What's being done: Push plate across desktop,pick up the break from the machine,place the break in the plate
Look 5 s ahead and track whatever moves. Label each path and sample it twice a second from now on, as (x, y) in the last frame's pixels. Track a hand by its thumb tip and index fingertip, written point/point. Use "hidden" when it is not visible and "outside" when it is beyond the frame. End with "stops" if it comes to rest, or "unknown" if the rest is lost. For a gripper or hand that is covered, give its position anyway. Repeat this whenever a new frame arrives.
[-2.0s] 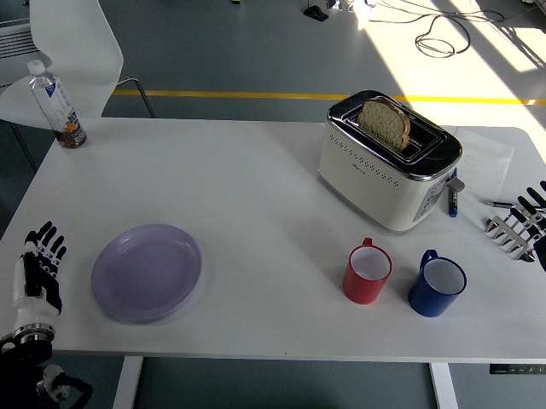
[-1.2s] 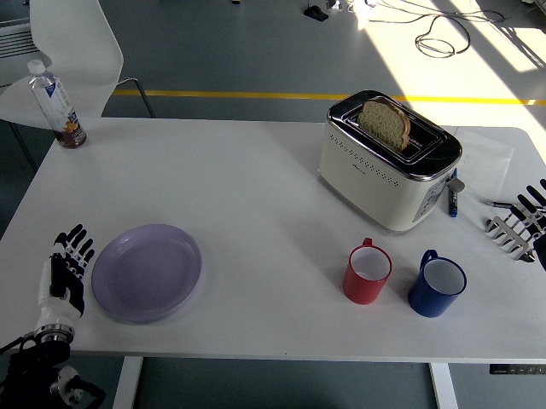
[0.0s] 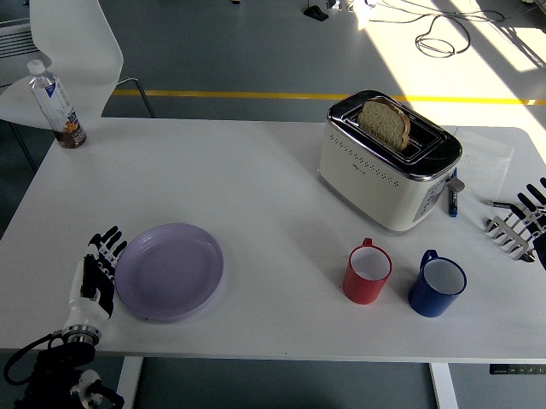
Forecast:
purple plate: (169, 271) (188, 275) (203, 279) (225, 286) (236, 291) (250, 297) (253, 298) (256, 300) stops
left robot hand: (97, 235)/(116, 227) (118, 239)/(137, 230) (134, 237)/(154, 229) (159, 237)/(180, 231) (172, 236)/(195, 231) (188, 232)/(211, 228) (191, 233)/(215, 230) (192, 232)/(215, 228) (177, 220)/(200, 214) (110, 197)/(133, 187) (51, 193)/(76, 180)
right robot hand: (544, 191)/(542, 179) (544, 193)/(539, 181) (544, 195)/(537, 183) (544, 193)/(538, 181) (544, 192)/(539, 180) (544, 192)/(539, 180) (544, 195)/(537, 183) (544, 195)/(538, 183) (544, 189)/(539, 177) (541, 165)/(532, 149) (472, 112)/(487, 73)

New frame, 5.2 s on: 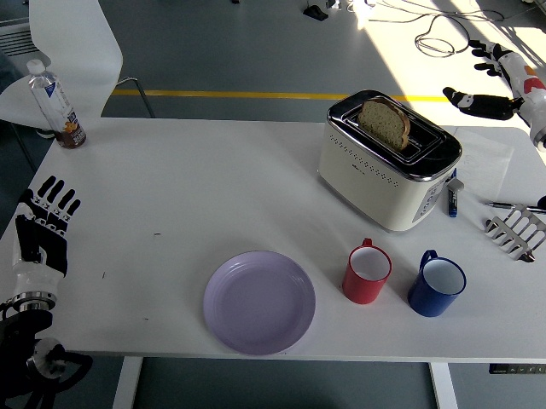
slice of bread: (382, 135) (382, 135) (382, 135) (381, 136) (380, 137) (384, 127) (395, 87) (368, 108) (305, 226) (283, 284) (254, 291)
right robot hand: (444, 90)/(469, 43) (393, 92)/(404, 45) (379, 114)/(386, 79) (368, 122)/(378, 91) (370, 126)/(378, 99) (383, 116)/(387, 91) (396, 72)/(400, 45) (366, 90)/(369, 64) (296, 204)/(296, 181) (272, 264)/(270, 242) (247, 266)/(248, 244)

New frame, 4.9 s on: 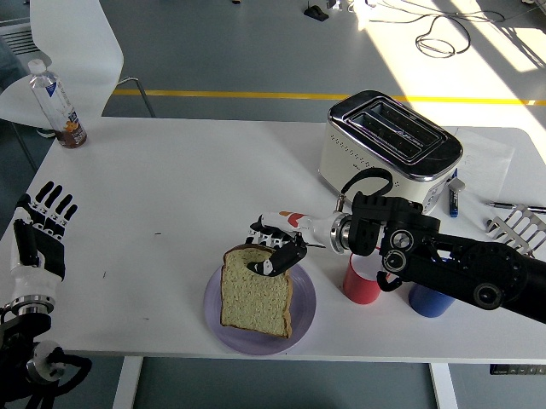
left robot hand: (25, 195)/(51, 182) (28, 198)/(54, 185) (27, 199)/(54, 186) (23, 195)/(49, 181) (21, 193)/(47, 180) (19, 195)/(46, 180) (23, 202)/(48, 188) (32, 205)/(58, 192) (43, 200)/(68, 188) (38, 192)/(65, 180) (38, 193)/(64, 180)
right robot hand: (248, 266)/(249, 244) (243, 267)/(246, 245) (249, 274)/(250, 252) (251, 259)/(236, 237) (254, 198)/(242, 151) (345, 81)/(338, 28) (542, 81)/(532, 31) outside (544, 185)/(544, 174) (544, 191)/(544, 179) (544, 195)/(544, 183)

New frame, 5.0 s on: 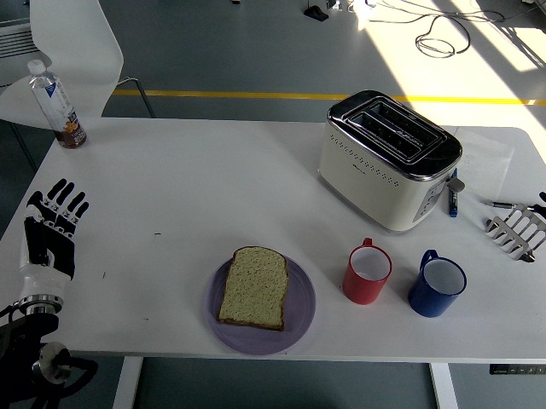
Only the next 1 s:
right robot hand: (544, 195)/(544, 183) (544, 187)/(544, 176) (544, 182)/(544, 170)

